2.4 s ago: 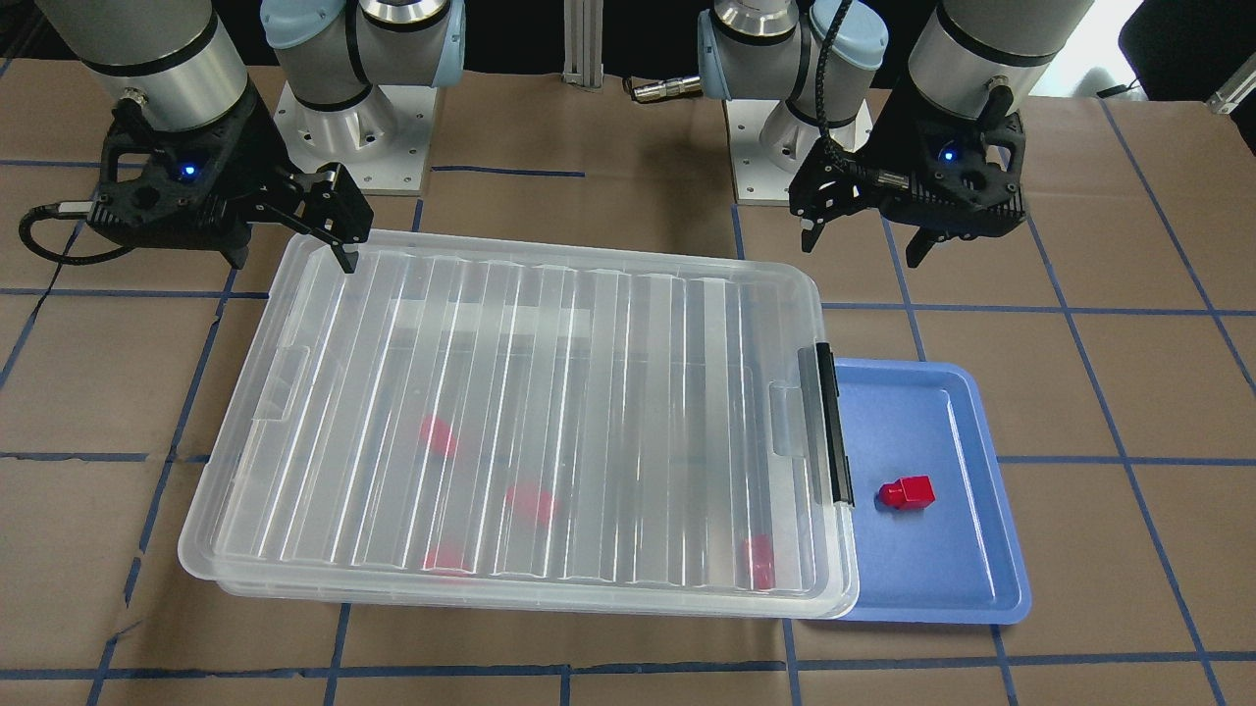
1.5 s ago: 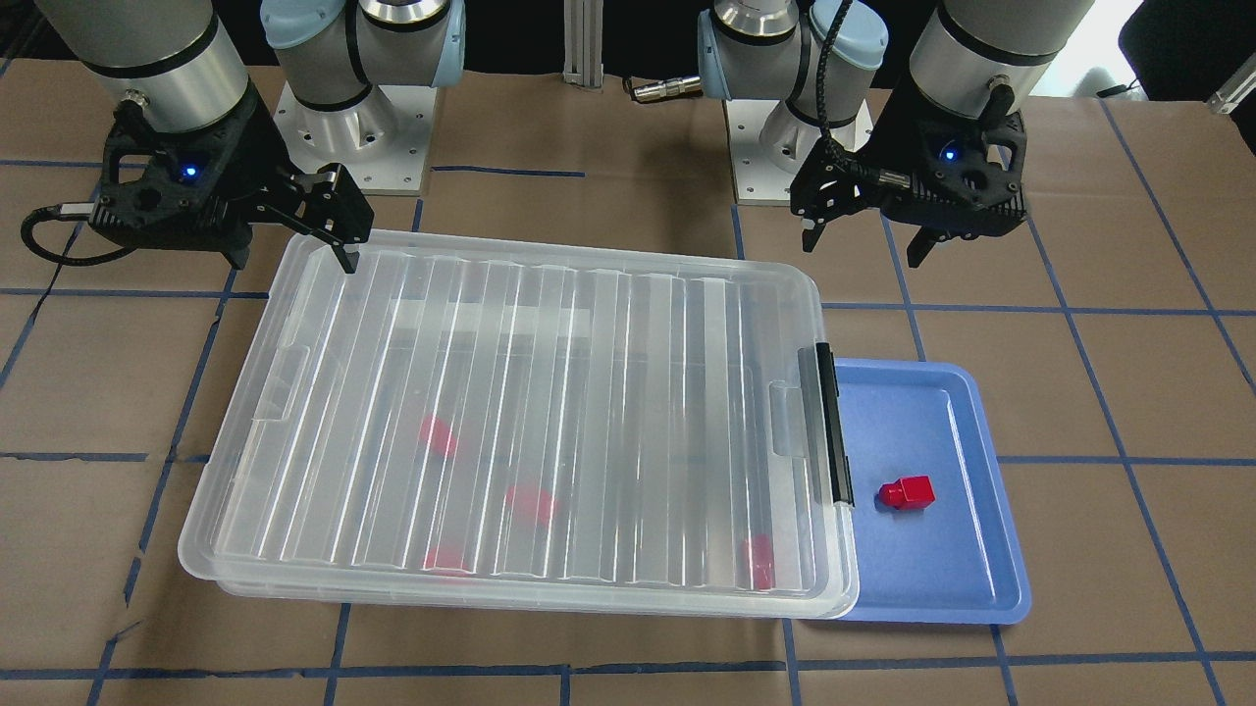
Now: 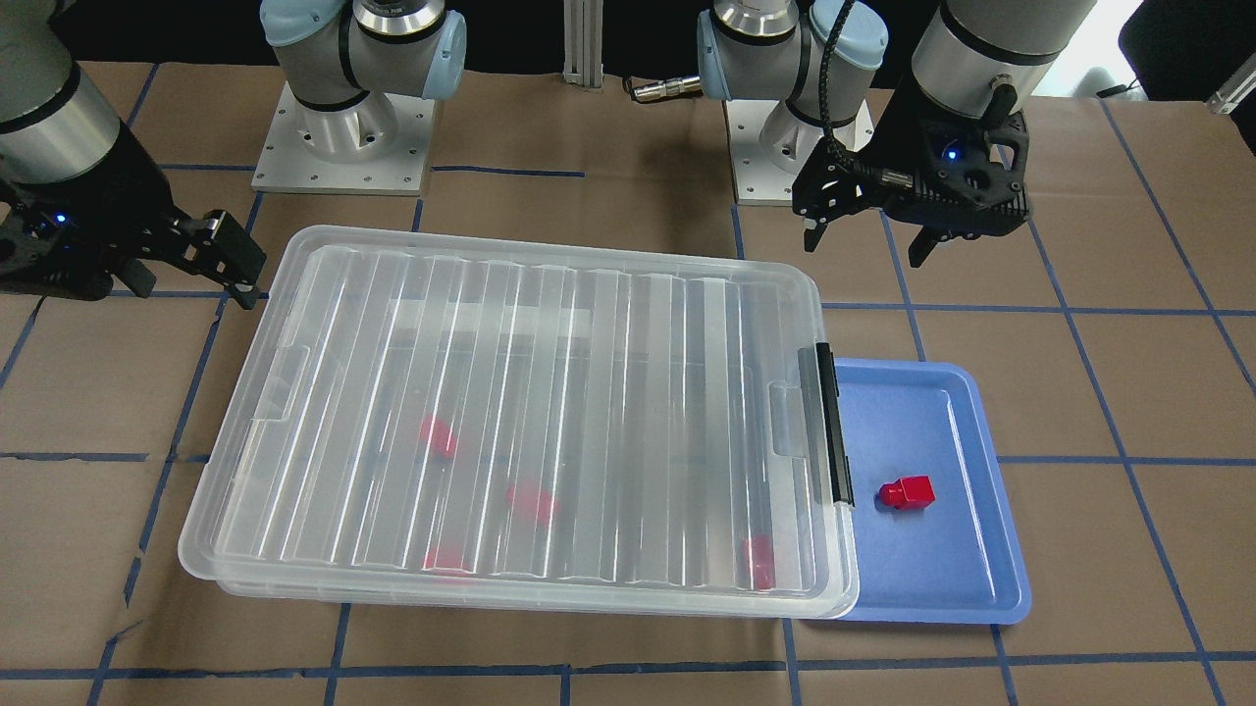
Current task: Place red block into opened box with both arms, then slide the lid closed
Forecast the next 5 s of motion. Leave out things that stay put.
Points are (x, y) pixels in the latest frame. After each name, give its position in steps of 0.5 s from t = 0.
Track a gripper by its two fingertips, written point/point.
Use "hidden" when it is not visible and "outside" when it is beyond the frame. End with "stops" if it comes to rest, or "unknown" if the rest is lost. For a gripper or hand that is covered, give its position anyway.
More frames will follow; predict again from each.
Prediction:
clear plastic lid: (532, 416) (532, 416) (523, 415) (494, 414) (465, 413) (435, 411) (399, 410) (363, 409) (334, 408) stops
robot's left gripper: (907, 260)/(812, 245) (909, 259)/(814, 245) (916, 267)/(821, 245) (947, 296)/(855, 253) (951, 311)/(877, 247) (960, 328)/(913, 252) (984, 343)/(955, 264) (991, 381)/(963, 304) (968, 460)/(946, 383) (941, 518)/(925, 445) (922, 526)/(909, 456)
robot's right gripper: (253, 300)/(157, 289) (266, 334)/(179, 324) (278, 353)/(193, 348) (273, 353)/(187, 351) (228, 353)/(140, 352) (171, 350)/(81, 349) (118, 344)/(28, 342) (77, 342)/outside (51, 336)/outside (74, 313)/outside (242, 281)/(133, 265)

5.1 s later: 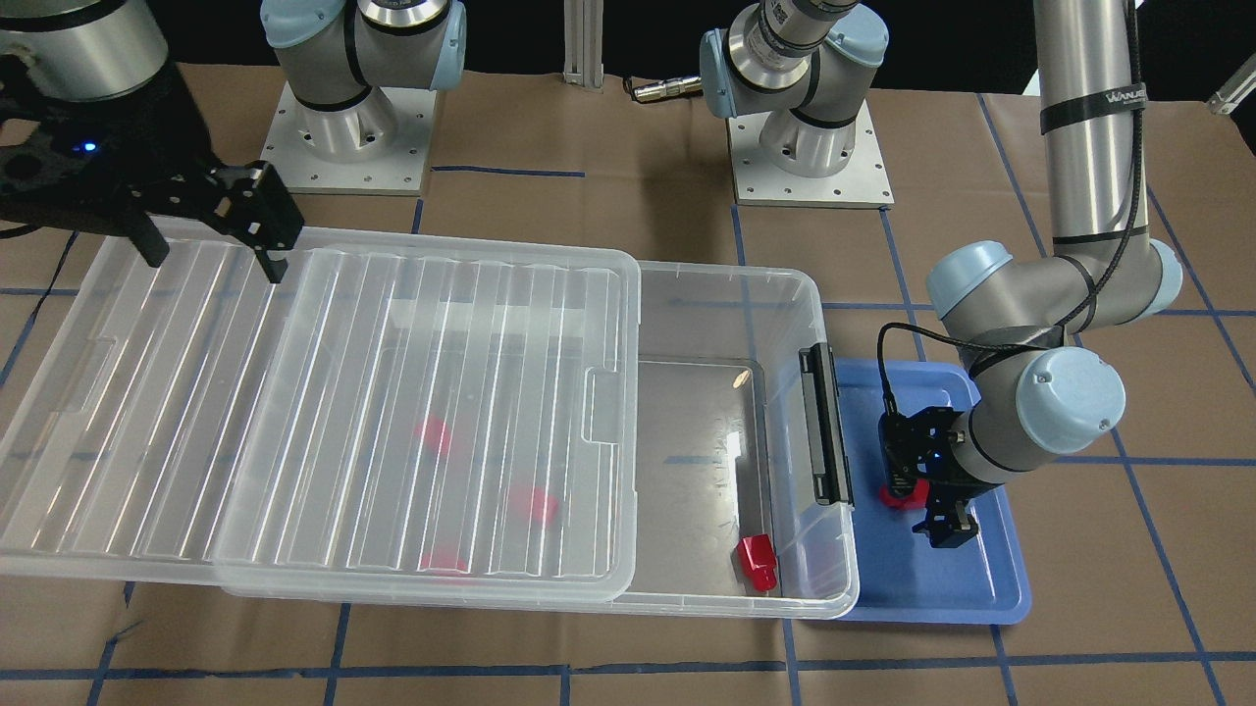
red block: (907, 492) (908, 491) (909, 458) (909, 408) (852, 382) (770, 384) (725, 423) (715, 442) (709, 459) stops
robot's left gripper: (919, 526)/(907, 457) (905, 515)/(898, 469) (911, 501)/(906, 474) (916, 448)/(911, 419) (873, 389)/(867, 362) (768, 404)/(765, 377) (728, 442)/(725, 416) (710, 476)/(707, 451) (703, 491)/(699, 451) (723, 471)/(713, 404) (759, 412)/(740, 336)
robot's right gripper: (272, 274)/(164, 259) (360, 259)/(256, 247) (348, 264)/(243, 250) (344, 265)/(240, 250) (344, 265)/(240, 249) (344, 265)/(240, 250) (344, 265)/(241, 250) (344, 266)/(240, 250) (344, 266)/(240, 250) (344, 267)/(240, 251) (308, 274)/(204, 258)

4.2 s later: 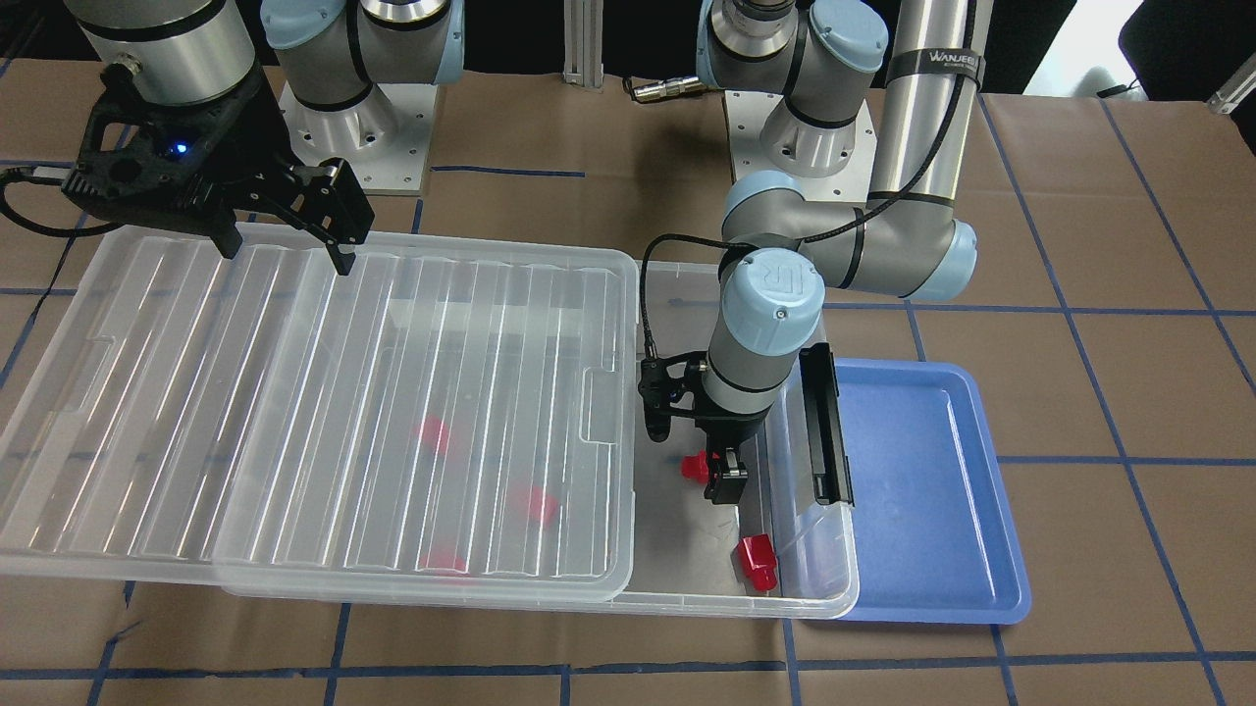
clear plastic lid: (334, 408) (334, 408) (334, 408) (334, 408) (334, 408) (334, 408) (337, 408) (353, 409) (369, 410) (414, 413) (449, 414)
robot's left gripper: (711, 491)/(703, 430) (741, 441)/(728, 370) (779, 395)/(744, 319) (854, 362)/(775, 304) (934, 327)/(831, 295) (952, 300)/(850, 291) stops
robot's right gripper: (344, 266)/(240, 251) (340, 268)/(237, 252) (224, 286)/(119, 270) (61, 311)/outside outside outside (14, 368)/outside (56, 365)/outside (87, 367)/outside (131, 369)/(44, 364) (164, 367)/(77, 364)

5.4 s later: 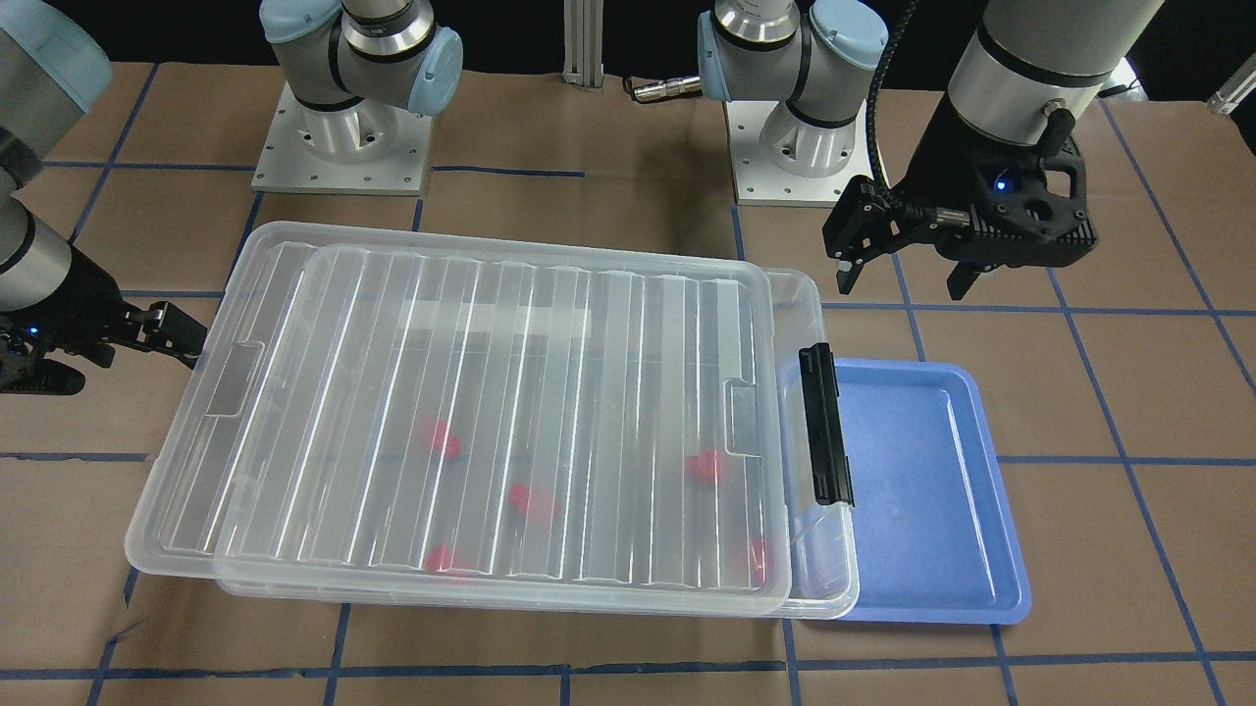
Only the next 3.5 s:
clear plastic lid: (477, 414) (496, 415) (514, 415) (528, 416) stops
robot's right gripper: (198, 362)/(114, 359) (237, 359)/(156, 360) (232, 353)/(147, 354) (232, 296)/(132, 297) (334, 267)/(229, 261) (339, 261)/(232, 251) (341, 236)/(236, 225) (344, 235)/(240, 224)

